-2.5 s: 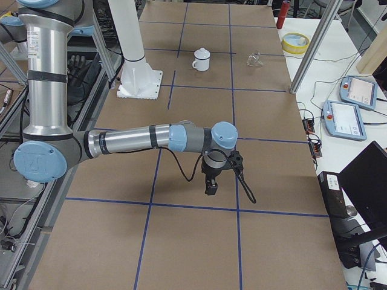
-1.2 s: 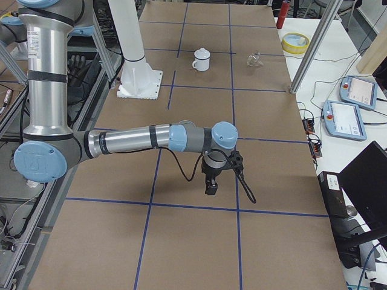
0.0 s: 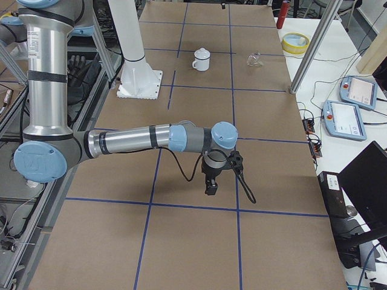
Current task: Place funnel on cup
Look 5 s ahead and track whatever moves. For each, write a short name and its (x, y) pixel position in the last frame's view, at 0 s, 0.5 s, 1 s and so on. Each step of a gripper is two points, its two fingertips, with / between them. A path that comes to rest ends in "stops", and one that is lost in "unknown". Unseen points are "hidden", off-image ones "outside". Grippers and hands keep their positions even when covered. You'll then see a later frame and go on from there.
robot's left gripper: (219, 14)/(221, 18) (209, 34)/(212, 41) (203, 43)/(206, 50) (203, 47)/(206, 54) (203, 48)/(206, 55) (202, 48)/(205, 55) (202, 49)/(205, 55) (201, 49)/(204, 56) (202, 52)/(203, 55) (202, 49)/(203, 52) (200, 35)/(200, 38)

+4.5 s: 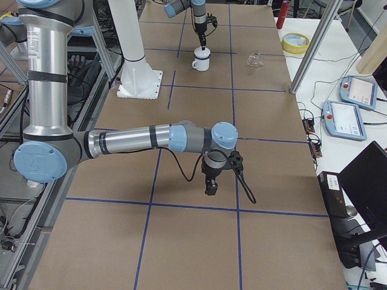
white lid with knob: (202, 52) (199, 49) (197, 46) (195, 46) (194, 50) (193, 54) stops
robot's left gripper: (202, 49)/(203, 52) (200, 35)/(201, 38) (196, 33)/(196, 36) (194, 47)/(194, 49) (193, 51)/(193, 53) (193, 50)/(193, 55) (197, 41)/(199, 46) (212, 33)/(217, 35) (230, 42)/(238, 39) (245, 52)/(254, 45) (252, 56)/(261, 49)

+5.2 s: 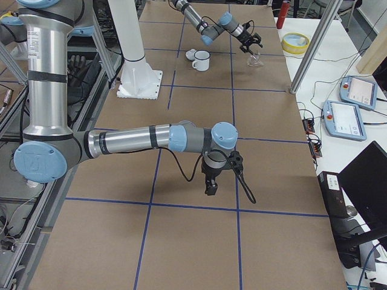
clear glass funnel: (255, 60) (257, 57) (259, 55) (255, 46) (246, 33) (227, 35) (208, 37) (198, 45) (199, 48) (200, 51) (201, 53)
robot's left gripper: (253, 57)/(262, 50) (256, 57)/(261, 53) (260, 54)/(260, 53) (265, 39)/(265, 38) (250, 28)/(250, 28) (230, 31)/(231, 31) (213, 39)/(213, 40) (202, 49)/(202, 50) (203, 55)/(203, 55) (203, 58)/(203, 58) (202, 59)/(202, 59)

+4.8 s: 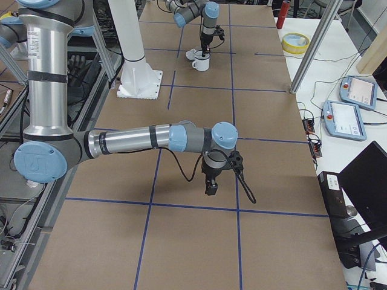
robot's left gripper: (202, 58)/(202, 59) (202, 59)/(202, 59) (202, 59)/(203, 60) (202, 54)/(205, 60) (206, 36)/(207, 43) (214, 20)/(214, 26) (216, 1)/(213, 7) outside outside stops

